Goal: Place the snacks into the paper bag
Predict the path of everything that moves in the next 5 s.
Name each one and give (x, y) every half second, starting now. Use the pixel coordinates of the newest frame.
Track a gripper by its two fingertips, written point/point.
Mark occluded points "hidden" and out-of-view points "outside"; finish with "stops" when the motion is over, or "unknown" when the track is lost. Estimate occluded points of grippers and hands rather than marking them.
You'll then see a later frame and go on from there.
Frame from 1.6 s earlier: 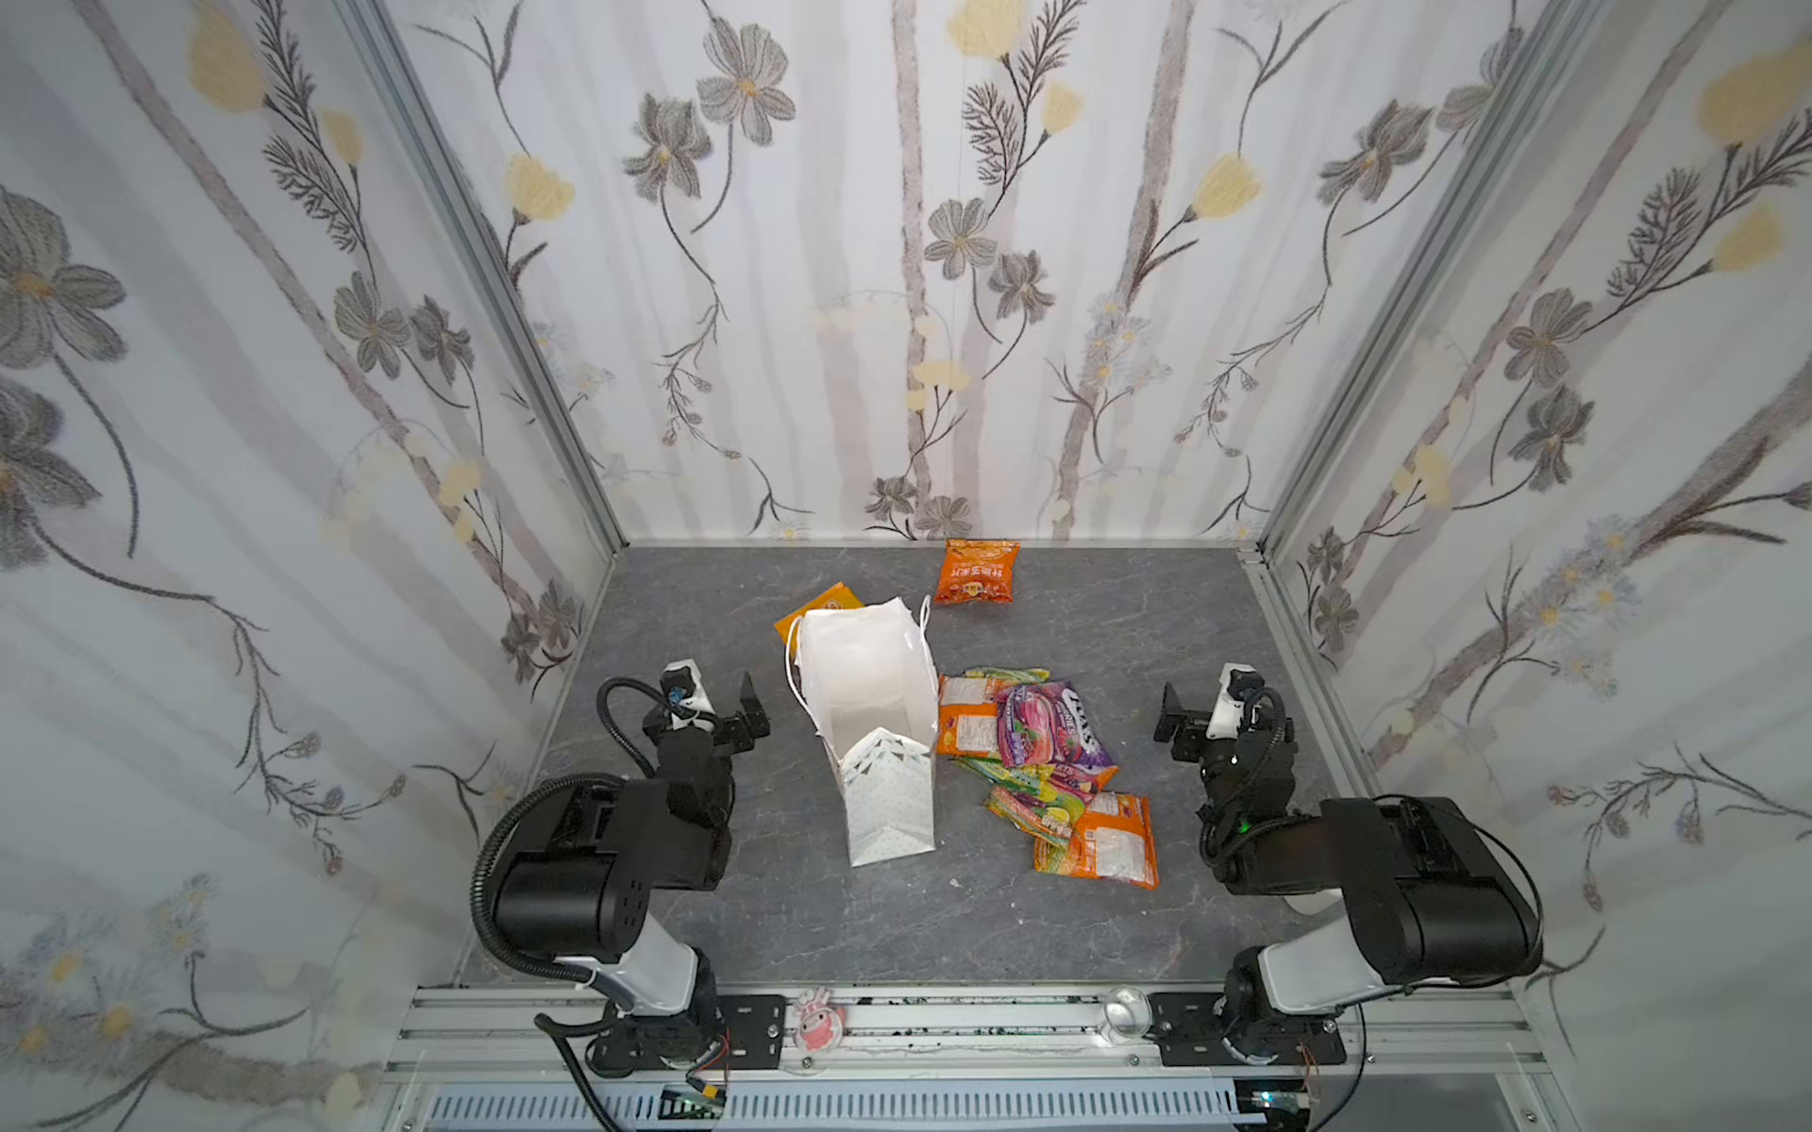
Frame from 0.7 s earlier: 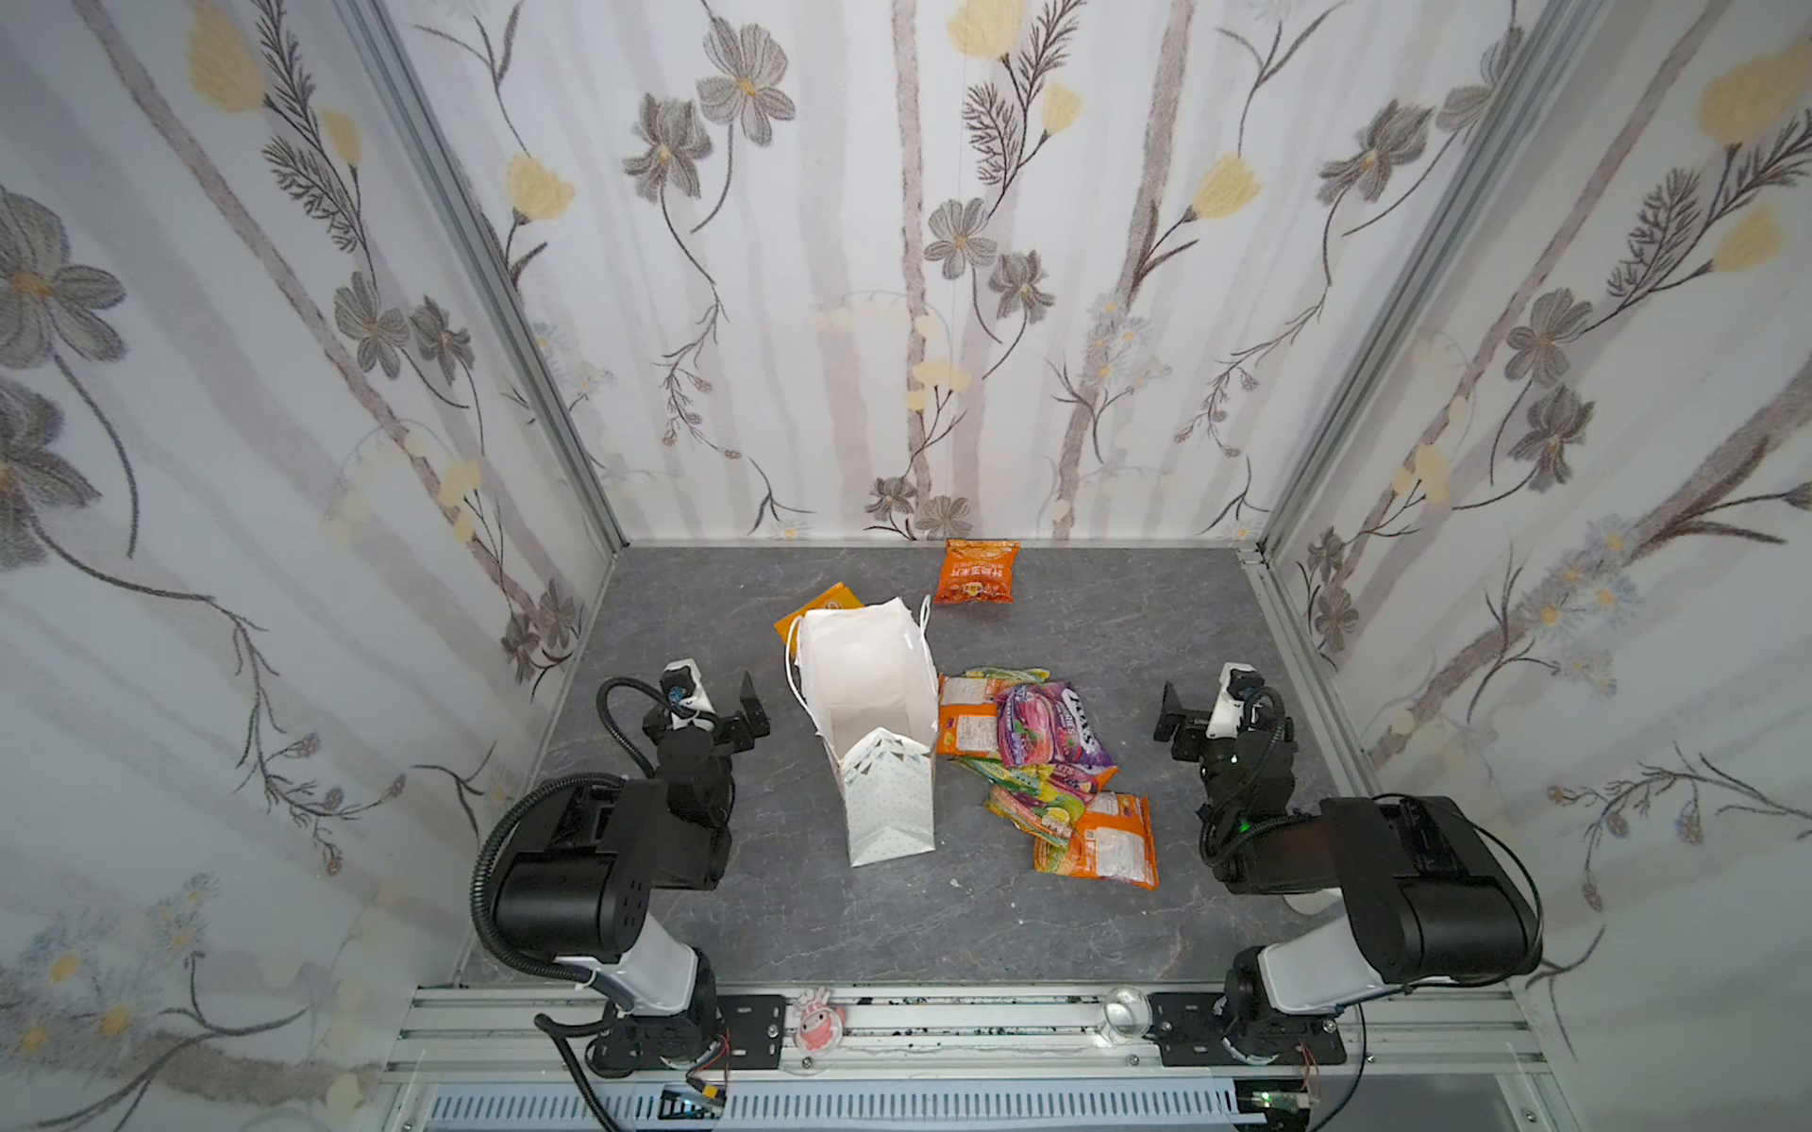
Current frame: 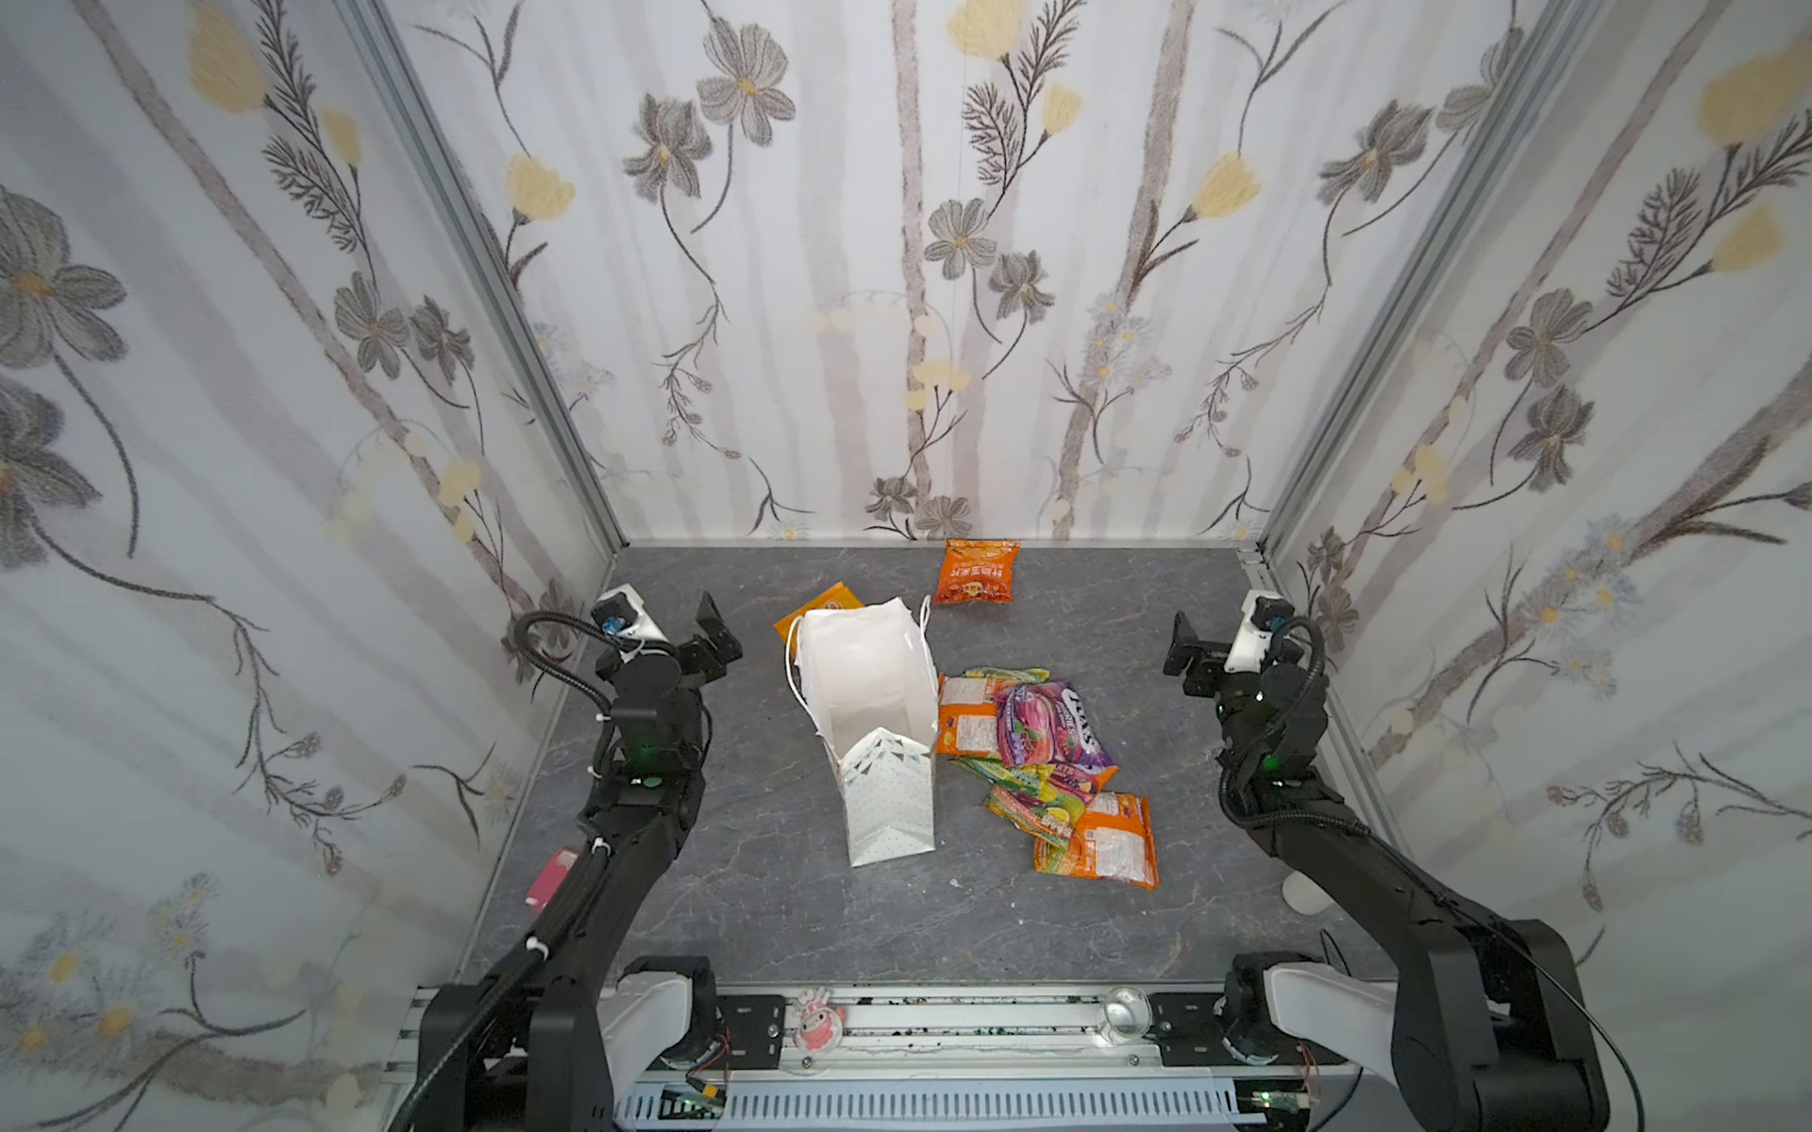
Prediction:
white paper bag: (872, 724) (872, 724) (872, 724) (872, 724) (848, 727) (806, 731) (791, 734) (788, 731) (803, 718) (818, 704) (836, 702)
yellow snack pouch: (841, 645) (841, 645) (841, 645) (841, 645) (841, 645) (841, 645) (841, 645) (857, 632) (896, 598) (935, 564) (977, 520)
robot's left gripper: (629, 630)/(702, 598) (639, 612)/(719, 583) (761, 642)/(829, 632) (767, 643)/(802, 639) (766, 623)/(769, 622) (724, 642)/(727, 642) (712, 653)/(715, 653) (745, 640)/(748, 640) (799, 601)/(801, 602) (778, 584)/(780, 584) (812, 577)/(814, 577)
robot's right gripper: (1177, 616)/(1250, 622) (1100, 609)/(1161, 602) (1055, 617)/(1110, 605) (1025, 623)/(1079, 609) (968, 605)/(1015, 596) (892, 615)/(932, 606) (873, 637)/(904, 629) (876, 640)/(877, 640) (931, 625)/(931, 625) (966, 570)/(967, 570) (1011, 505)/(1012, 505)

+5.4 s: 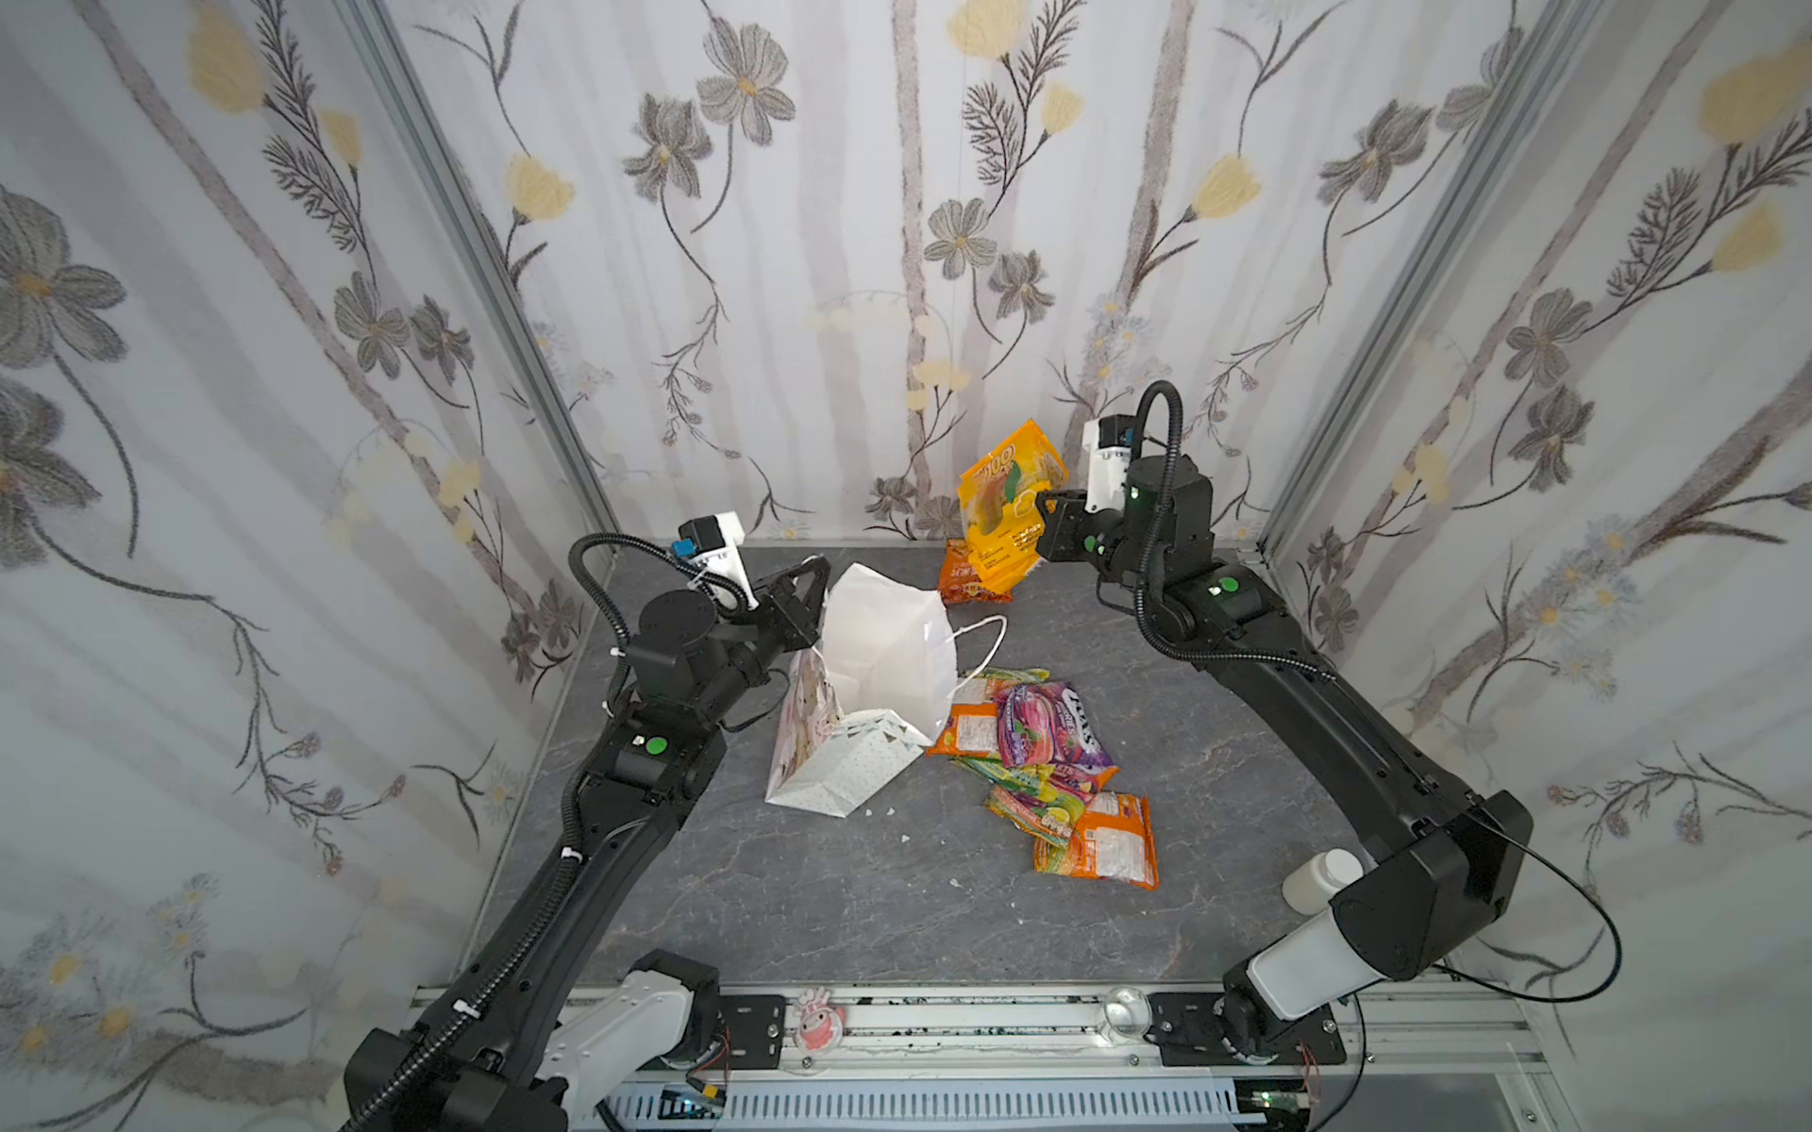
yellow snack pouch: (1014, 507) (1030, 484) (968, 481) (932, 574) (926, 608) (909, 623) (893, 637) (884, 654) (886, 676) (892, 692) (892, 700)
robot's left gripper: (825, 563)/(826, 562) (839, 557)/(840, 557) (845, 567)/(846, 566) (832, 583)/(834, 582) (801, 610)/(802, 609) (779, 623)/(781, 623) stops
robot's right gripper: (1038, 496)/(1038, 496) (1056, 470)/(1056, 470) (1010, 464)/(1010, 464) (959, 549)/(959, 549) (944, 583)/(945, 583) (911, 569)/(912, 568) (908, 576)/(909, 575) (886, 607)/(887, 607) (881, 623)/(892, 618) (855, 621)/(875, 612) (941, 682)/(961, 673)

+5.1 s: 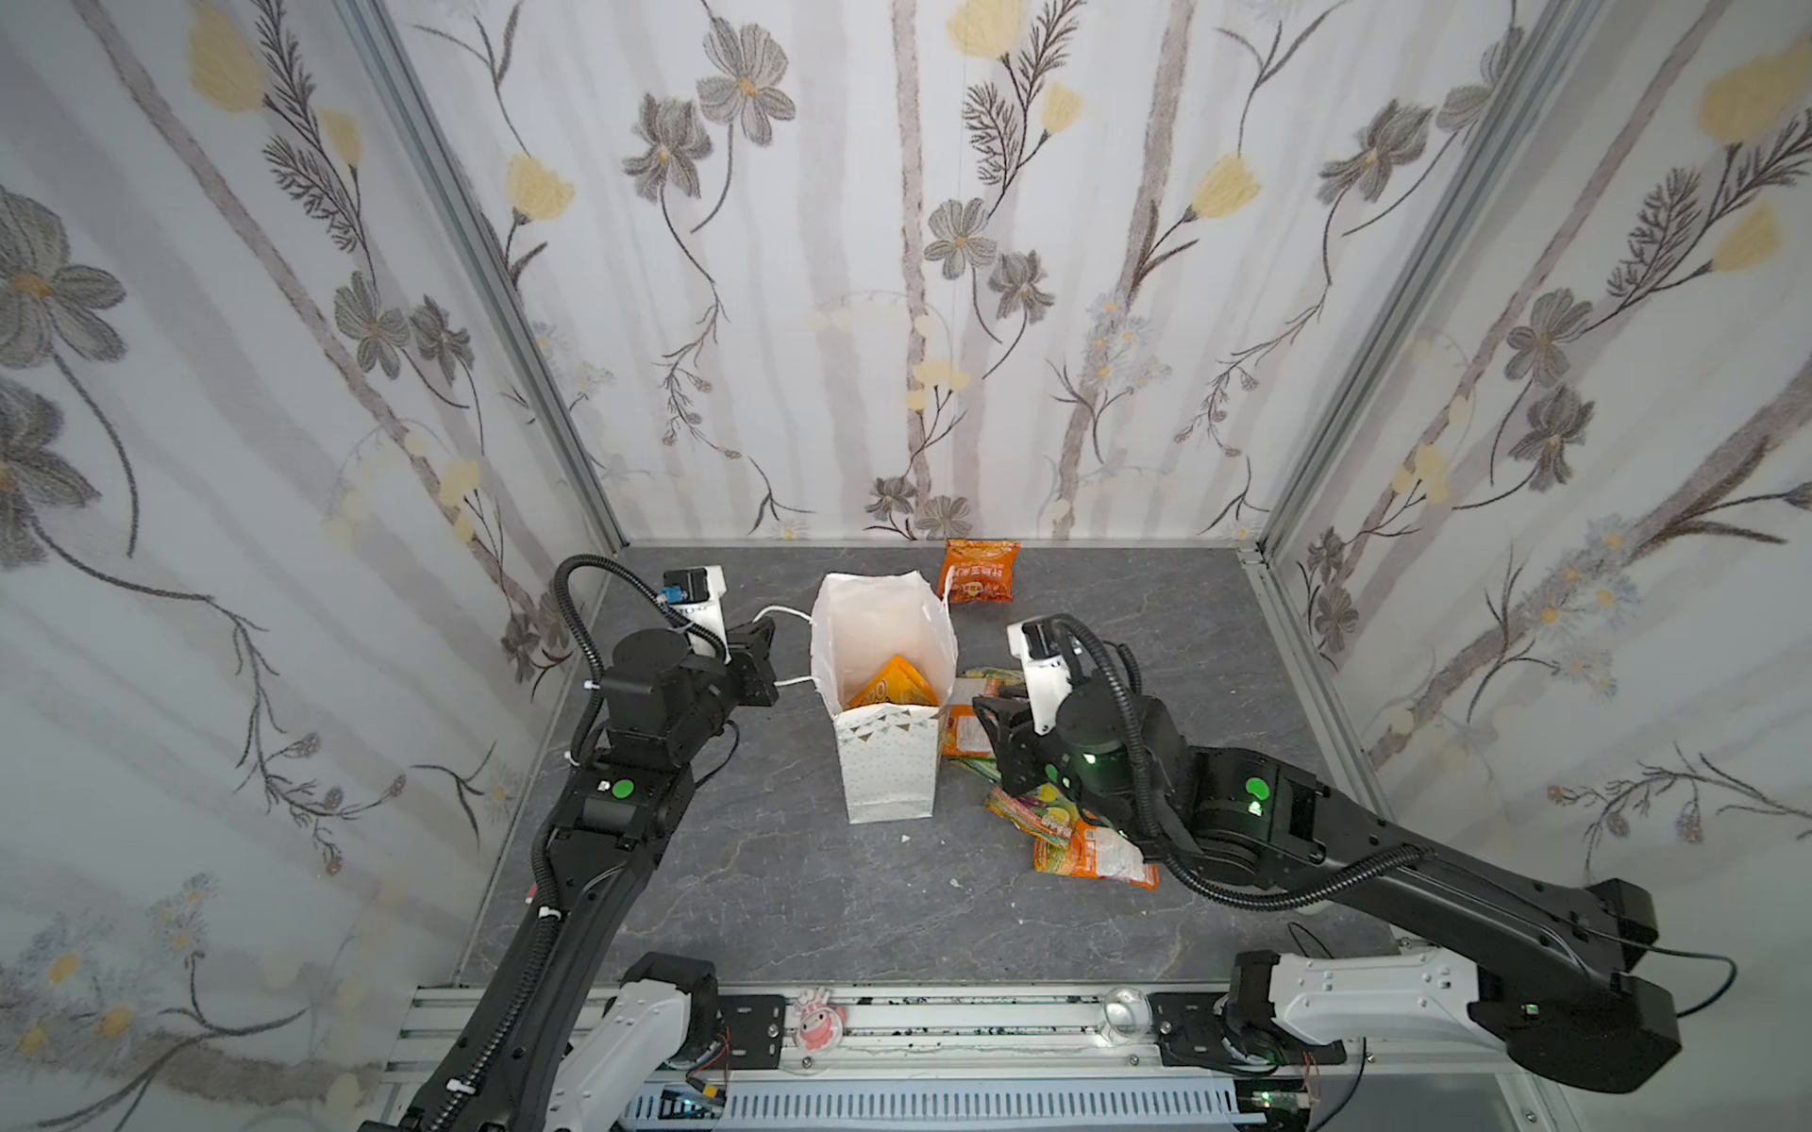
purple candy packet: hidden (1050, 727) (1050, 727) (1050, 727) hidden (1061, 724) (1067, 724) (1065, 721) (1066, 711) (1067, 696) (1062, 659)
robot's right gripper: (972, 704)/(995, 695) (1056, 720)/(1094, 714) (1015, 738)/(1059, 725) (996, 740)/(1040, 724) (1004, 741)/(1038, 729) (1029, 733)/(1040, 730) (1025, 735)/(1059, 725) (1026, 744)/(1053, 736) (1044, 736)/(1044, 736) (1061, 707)/(1062, 707) (1072, 667)/(1072, 667)

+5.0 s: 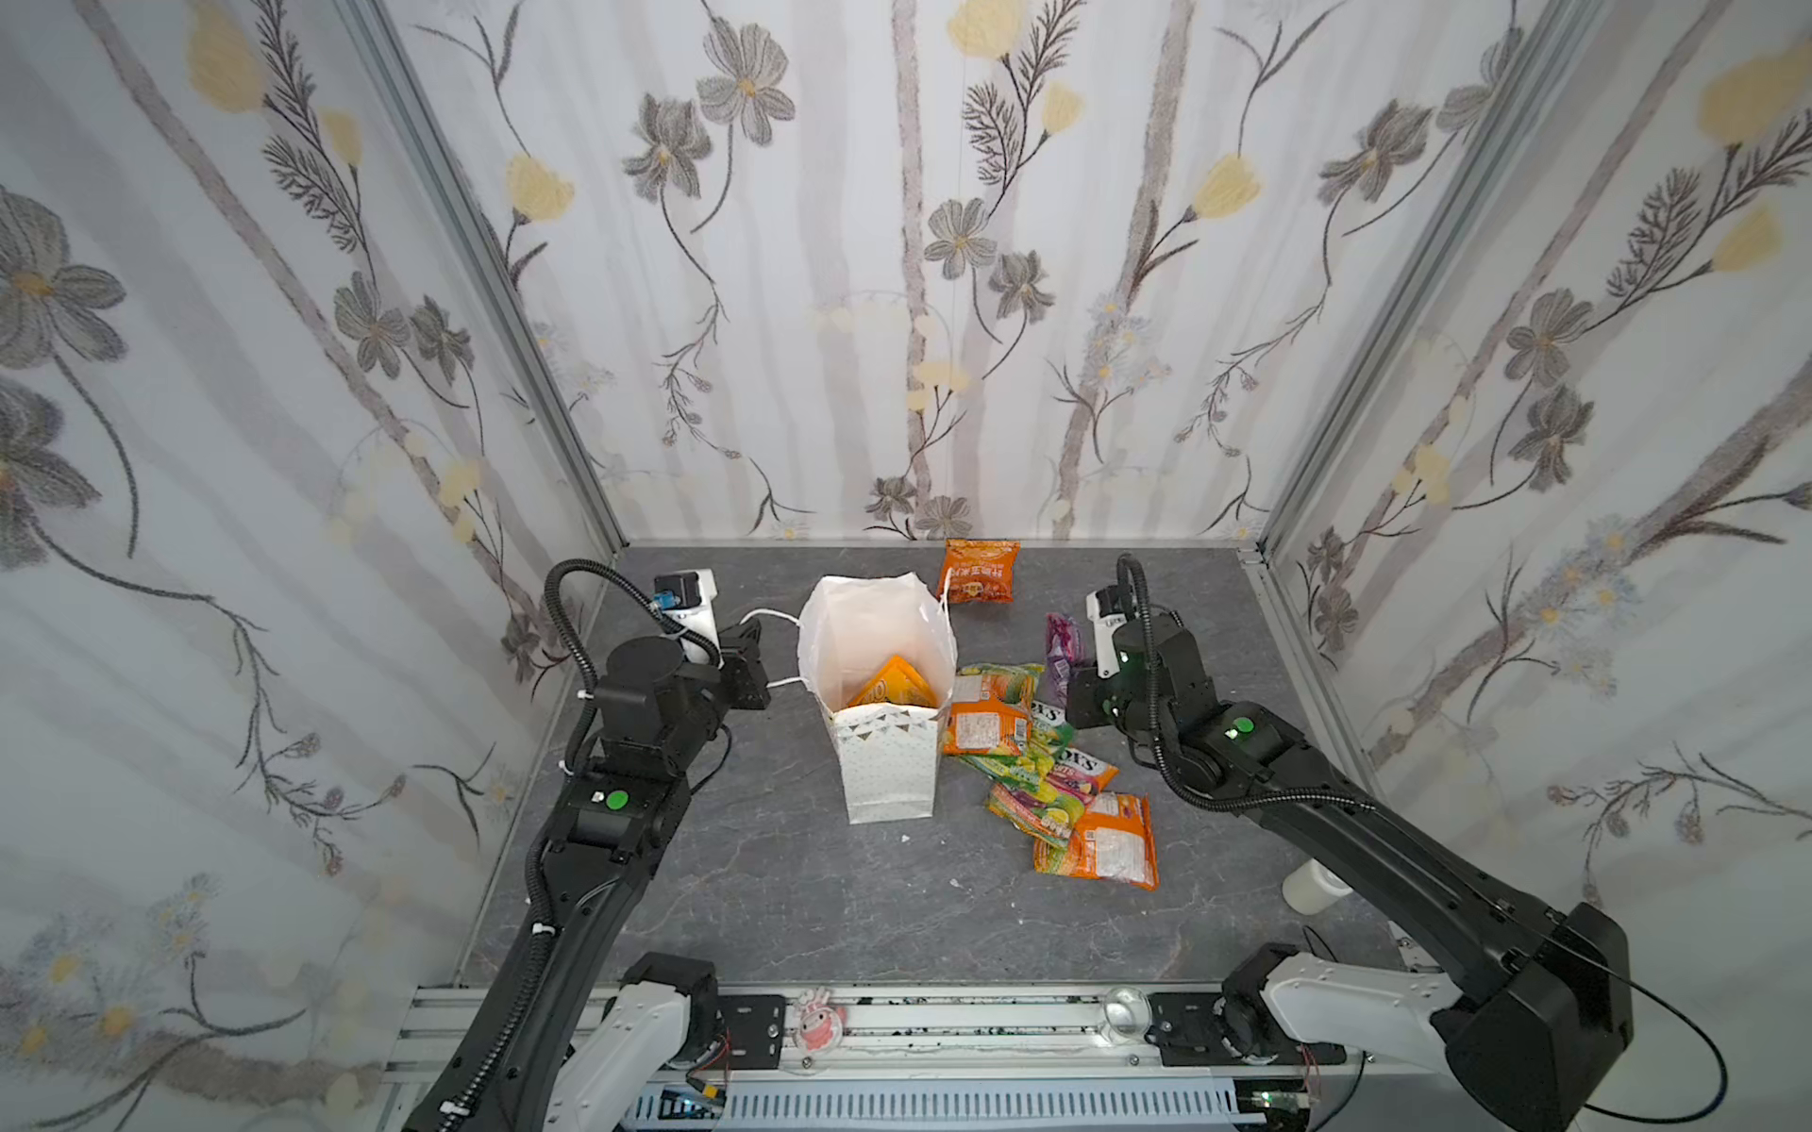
purple candy packet: (1062, 659) (1059, 594) (1036, 545) (974, 524) (898, 560) (858, 615) (850, 641) (843, 658) (841, 669) (843, 696) (841, 696)
robot's right gripper: (1072, 667)/(1072, 667) (1067, 601)/(1068, 601) (1047, 542)/(1048, 542) (969, 515)/(970, 515) (880, 550)/(881, 550) (849, 597)/(849, 596) (848, 617)/(849, 617) (841, 639)/(842, 639) (836, 638)/(843, 636) (834, 626)/(845, 621) (944, 669)/(959, 661)

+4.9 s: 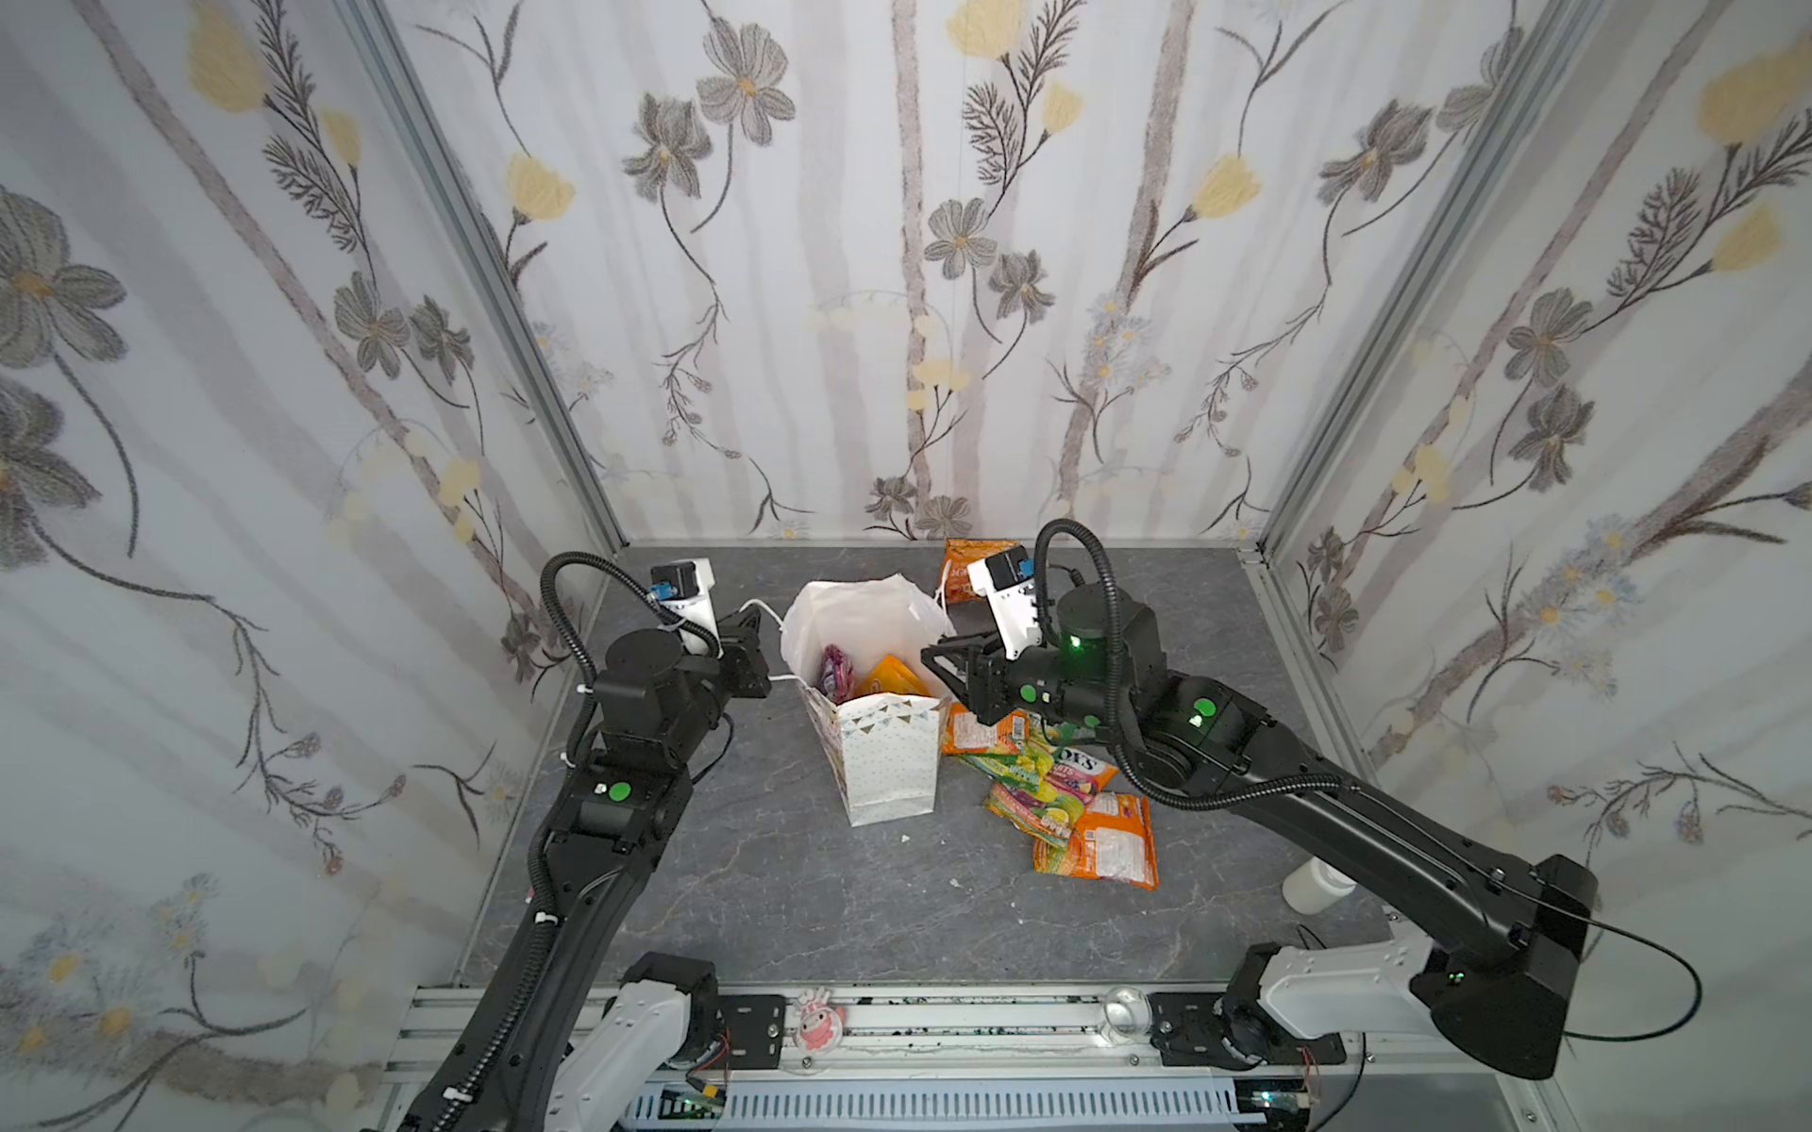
robot's right gripper: (922, 656)/(936, 648) (1023, 709)/(1043, 703) (1055, 754)/(1080, 751) (1029, 743)/(1058, 743) (1013, 678)/(1042, 678) (998, 681)/(1026, 681) (997, 680)/(1024, 680) (993, 675)/(1015, 677) (999, 678)/(1000, 678) (1002, 663)/(1002, 663) (1007, 646)/(1008, 646)

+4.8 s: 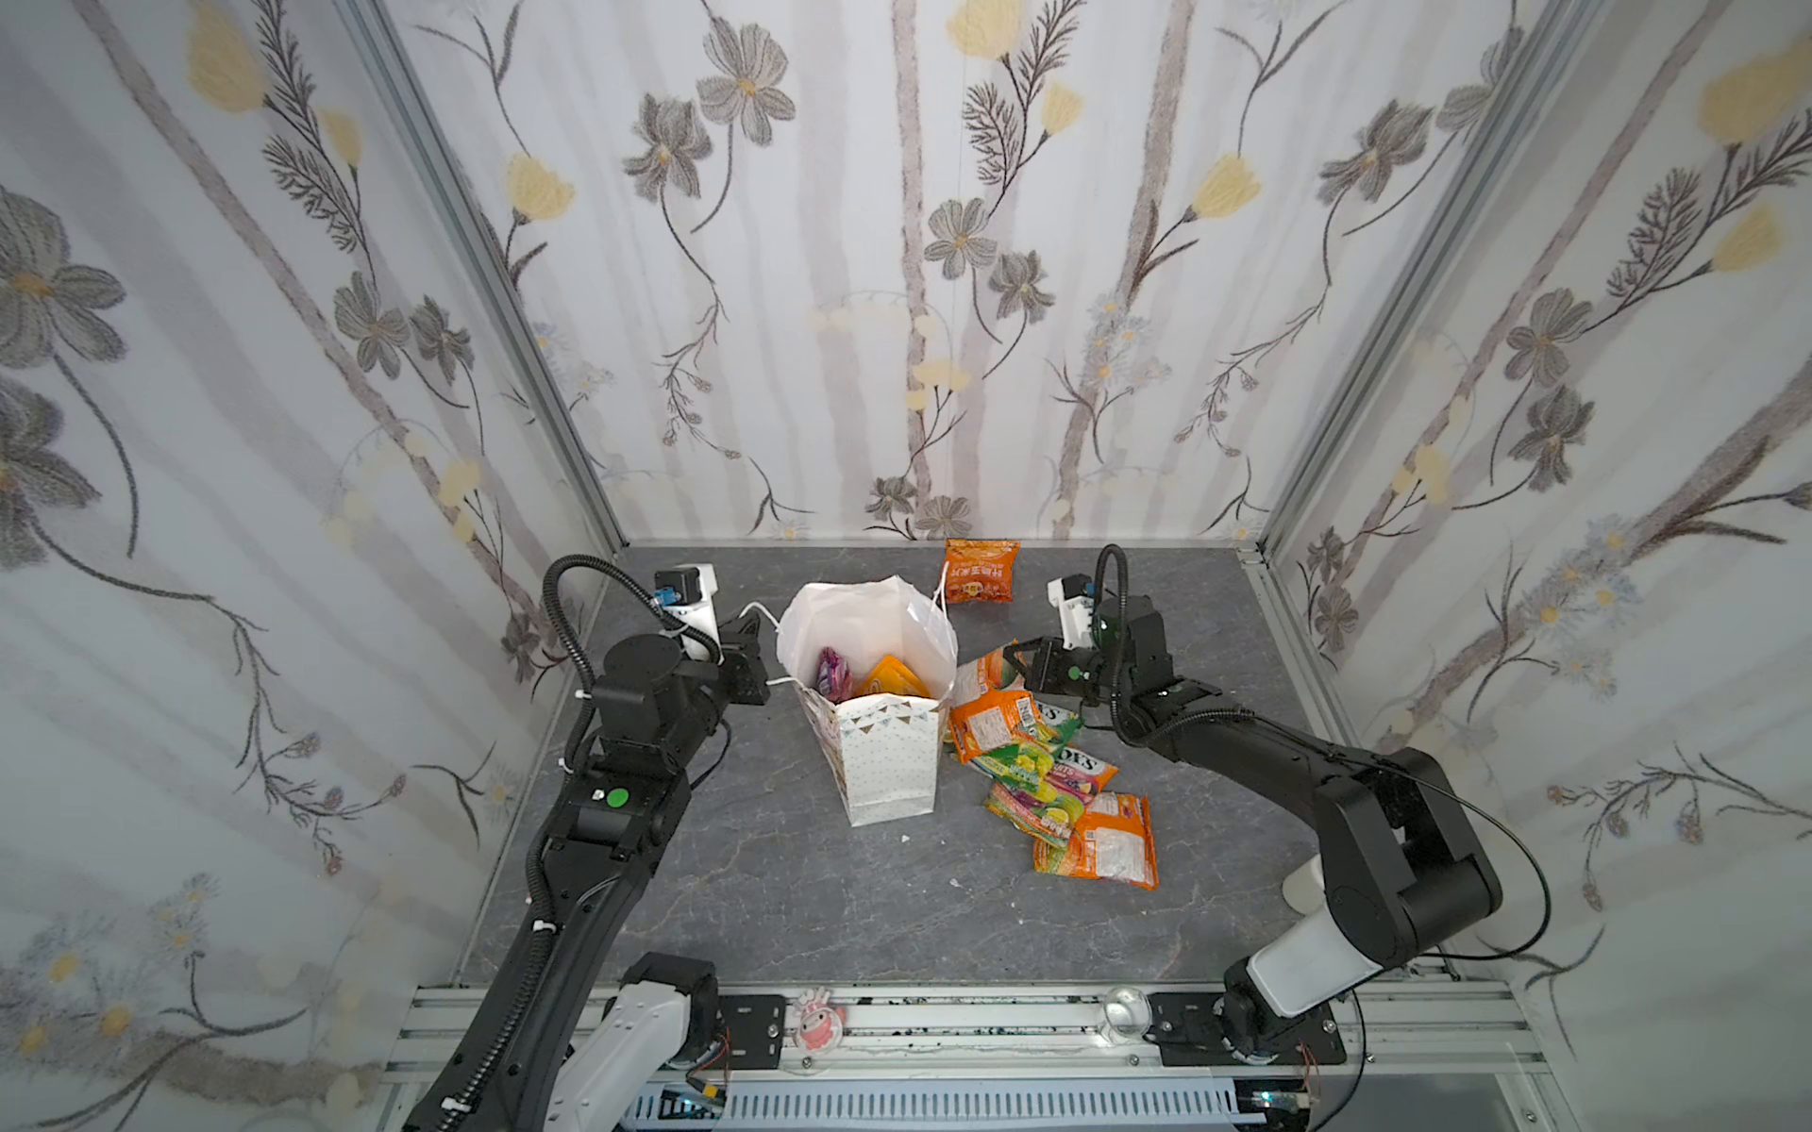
orange and white snack packet: (999, 702) (1022, 679) (1046, 634) (1025, 596) (981, 580) (908, 604) (892, 625) (920, 634) hidden hidden hidden
robot's right gripper: (1005, 653)/(1006, 653) (1020, 628)/(1020, 628) (1050, 591)/(1051, 591) (1046, 552)/(1046, 552) (1013, 525)/(1014, 525) (927, 550)/(928, 549) (877, 560)/(878, 560) (895, 574)/(896, 574) (908, 575)/(909, 574) (916, 584)/(917, 583) (914, 591)/(927, 584)

